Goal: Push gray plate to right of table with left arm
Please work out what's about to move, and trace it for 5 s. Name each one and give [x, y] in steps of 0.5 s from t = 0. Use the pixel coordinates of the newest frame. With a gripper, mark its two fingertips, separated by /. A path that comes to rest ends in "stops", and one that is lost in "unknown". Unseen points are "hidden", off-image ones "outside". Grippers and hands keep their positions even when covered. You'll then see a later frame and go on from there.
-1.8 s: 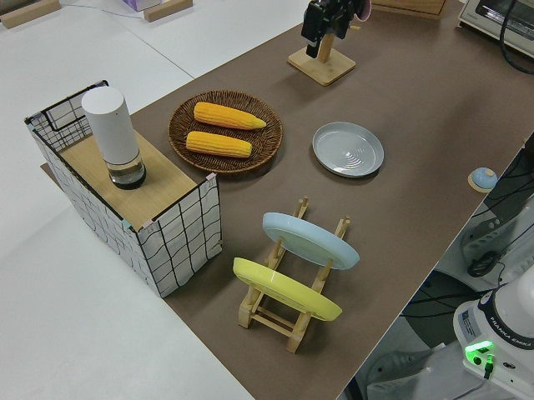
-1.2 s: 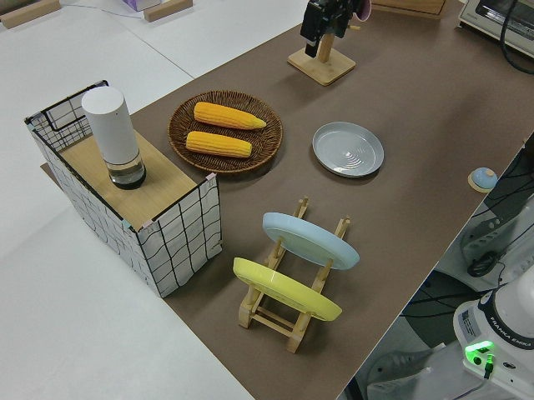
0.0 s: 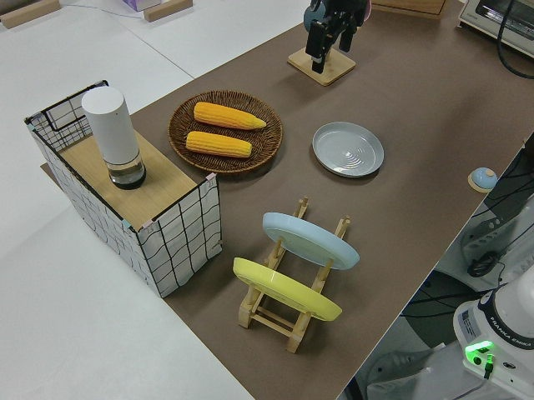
gray plate: [348, 149] [348, 149] [348, 149] [348, 149] [348, 149] [348, 149] [348, 149] [348, 150] [350, 152] [352, 155] [371, 143]
black robot gripper: [318, 71]/[345, 50] [318, 102]/[343, 80] [318, 132]/[341, 109] [322, 150]/[345, 127] [326, 167]/[348, 144] [329, 182]/[350, 159] [328, 189]/[349, 167] [330, 187]/[346, 171] [332, 183]/[342, 172] [334, 179]/[337, 174] [354, 165]/[358, 161]

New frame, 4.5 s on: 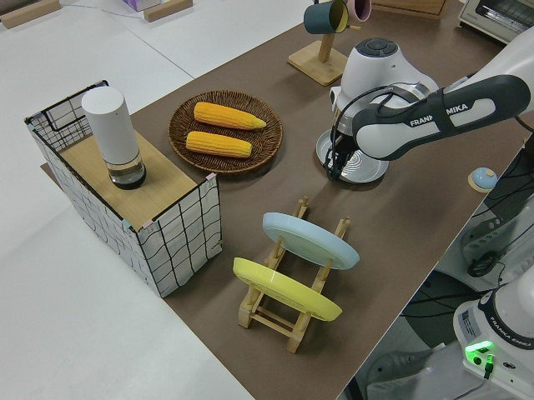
gray plate: [352, 155] [372, 142] [392, 129] [411, 117] [429, 106] [435, 102] [442, 97] [448, 93] stops
black robot gripper: [334, 178]/[337, 174] [356, 164]/[359, 160] [378, 150]/[381, 145] [400, 136]/[403, 132] [420, 125]/[423, 121] [425, 123]/[432, 115] [430, 121]/[441, 108] [435, 119]/[448, 102] [421, 117]/[437, 99] [408, 115]/[425, 95] [393, 111]/[412, 90]

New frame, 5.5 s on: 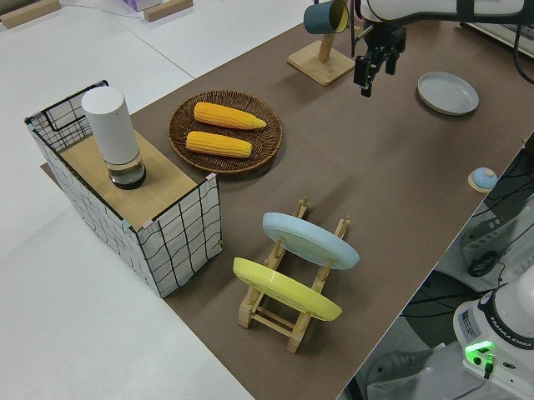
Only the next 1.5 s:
black robot gripper: [366, 95]/[390, 73] [346, 88]/[373, 67] [325, 80]/[356, 61] [305, 73]/[340, 55]

